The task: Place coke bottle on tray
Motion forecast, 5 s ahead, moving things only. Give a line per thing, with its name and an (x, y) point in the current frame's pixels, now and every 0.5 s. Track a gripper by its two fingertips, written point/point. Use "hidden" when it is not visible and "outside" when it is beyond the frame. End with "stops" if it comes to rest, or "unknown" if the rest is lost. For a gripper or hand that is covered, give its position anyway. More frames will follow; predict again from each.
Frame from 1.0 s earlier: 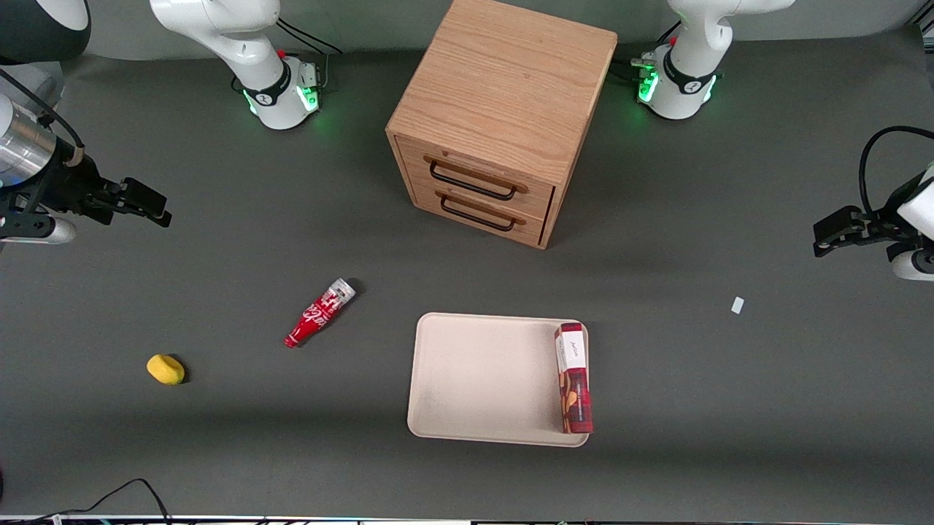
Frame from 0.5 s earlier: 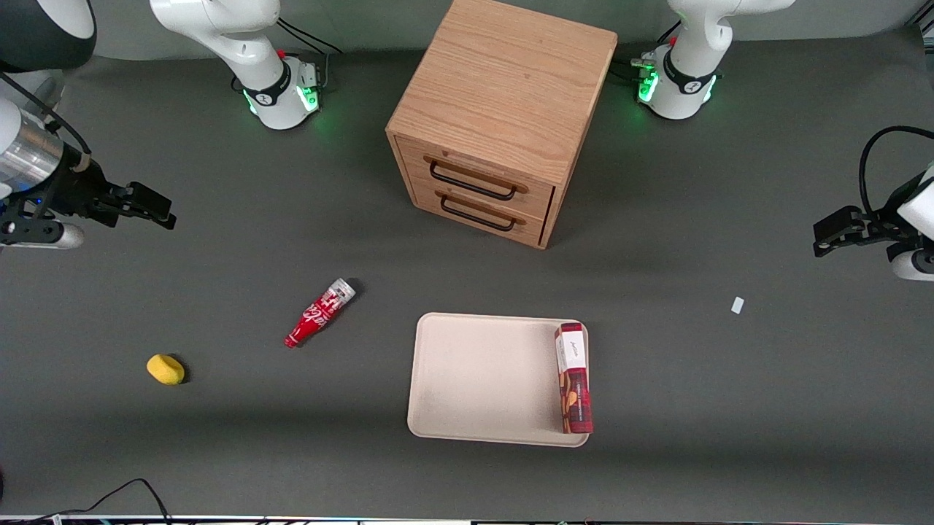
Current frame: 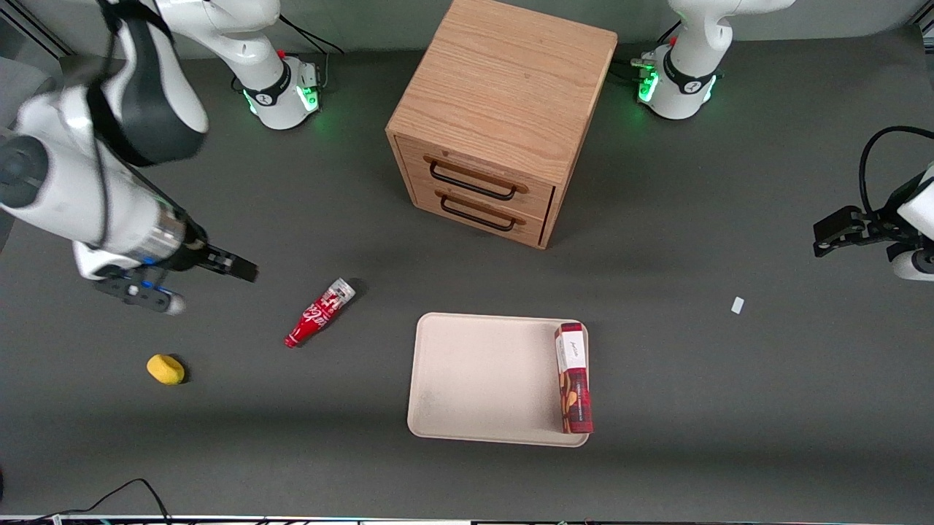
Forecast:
red coke bottle: (321, 312) (321, 312) (321, 312) (321, 312) (322, 313) (318, 329) (342, 353) (401, 365) (431, 371) (437, 374) (438, 378)
gripper: (211, 262)/(254, 276) (288, 284)/(318, 309) (308, 293)/(333, 319) (315, 296)/(338, 321) (323, 302)/(337, 317) (319, 317)/(334, 332) (327, 338)/(349, 349) (403, 364)/(428, 362) (427, 362)/(449, 360) (429, 367)/(451, 366) (423, 371)/(452, 369)

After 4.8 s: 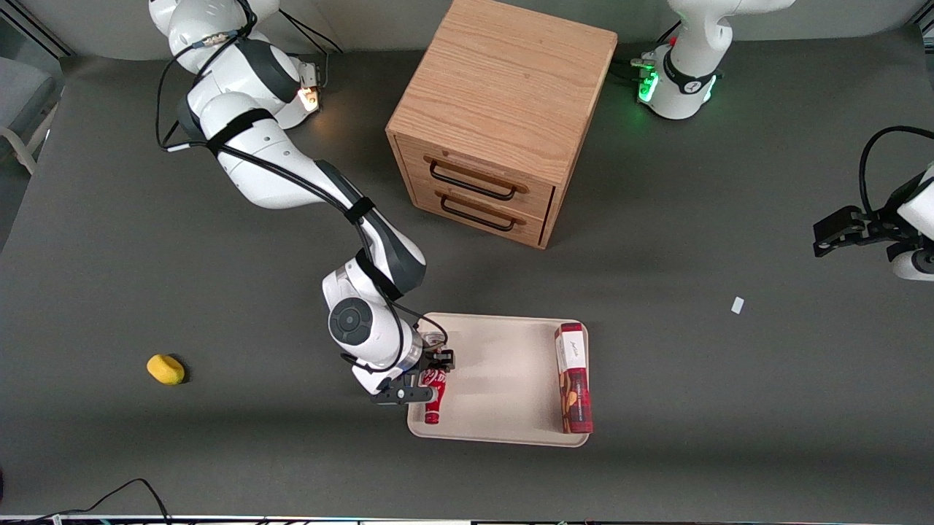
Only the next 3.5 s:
gripper: (427, 370)/(448, 368) (417, 372)/(455, 370) (417, 374)/(454, 372) (415, 381)/(453, 379) (334, 388)/(378, 387) (213, 326)/(262, 328) (140, 257)/(191, 257) (129, 229)/(181, 229)

